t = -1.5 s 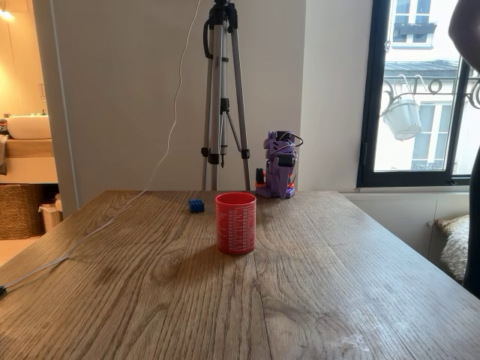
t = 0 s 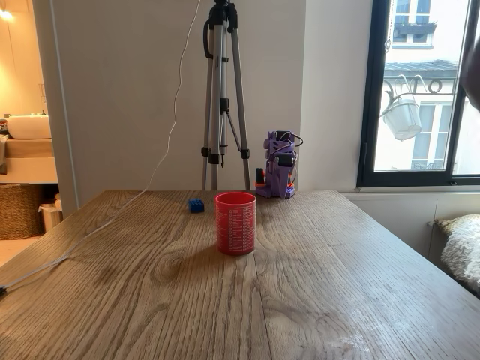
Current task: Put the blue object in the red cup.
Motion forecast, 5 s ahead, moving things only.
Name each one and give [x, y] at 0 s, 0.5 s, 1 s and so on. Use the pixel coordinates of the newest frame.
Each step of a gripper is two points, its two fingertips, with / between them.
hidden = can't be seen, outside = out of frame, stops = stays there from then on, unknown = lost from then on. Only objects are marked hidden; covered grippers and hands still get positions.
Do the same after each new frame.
purple robot gripper: [283, 196]/[283, 197] [282, 193]/[282, 194] [282, 189]/[282, 191] [268, 187]/[269, 189] [237, 184]/[239, 186] [205, 182]/[209, 184] [197, 187]/[207, 188] [190, 191]/[206, 192] [184, 197]/[205, 198] [181, 204]/[207, 205] [179, 207]/[205, 207]

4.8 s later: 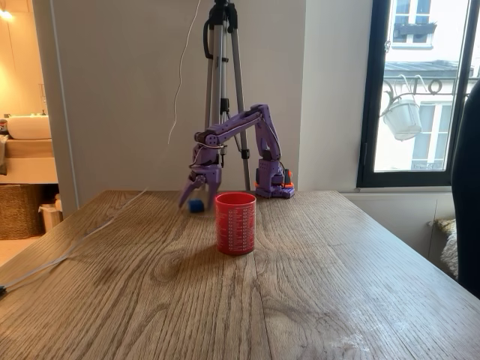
blue block: [196, 205] [193, 201] [194, 195] [211, 186] [227, 176] [241, 169] hidden hidden hidden hidden hidden
purple robot gripper: [179, 209]/[208, 209] [180, 204]/[201, 204] [184, 197]/[198, 198] [203, 186]/[211, 191] [221, 175]/[224, 183] [235, 165]/[234, 178] [231, 162]/[231, 181] [229, 165]/[230, 182] [229, 178]/[230, 180] [315, 97]/[316, 100] [296, 148]/[297, 150]

